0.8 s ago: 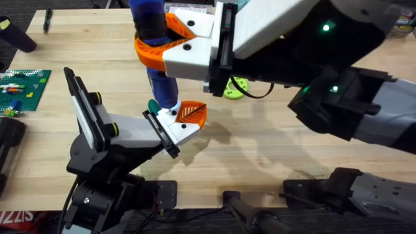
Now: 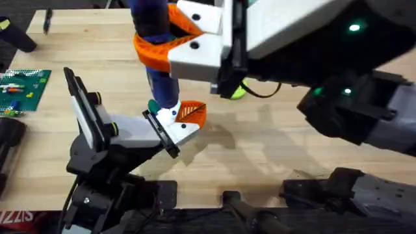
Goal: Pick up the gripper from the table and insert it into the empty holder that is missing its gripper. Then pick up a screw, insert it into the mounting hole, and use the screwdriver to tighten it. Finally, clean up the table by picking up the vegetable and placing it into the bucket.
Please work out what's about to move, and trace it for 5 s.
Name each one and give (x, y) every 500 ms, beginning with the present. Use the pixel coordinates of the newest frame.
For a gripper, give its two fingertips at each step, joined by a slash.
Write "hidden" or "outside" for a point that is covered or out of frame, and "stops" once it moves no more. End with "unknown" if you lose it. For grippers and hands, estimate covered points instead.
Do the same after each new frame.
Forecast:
blue electric screwdriver: (155, 43) (158, 47) (158, 47) (157, 46) (156, 47) (157, 48) (156, 50) (154, 52) stops
right gripper: (135, 37)/(140, 25) (138, 44)/(138, 31) (139, 45)/(138, 31) (137, 44)/(138, 30) (137, 45)/(138, 32) (137, 47)/(138, 34) (137, 49)/(139, 35) (135, 51)/(139, 38) stops

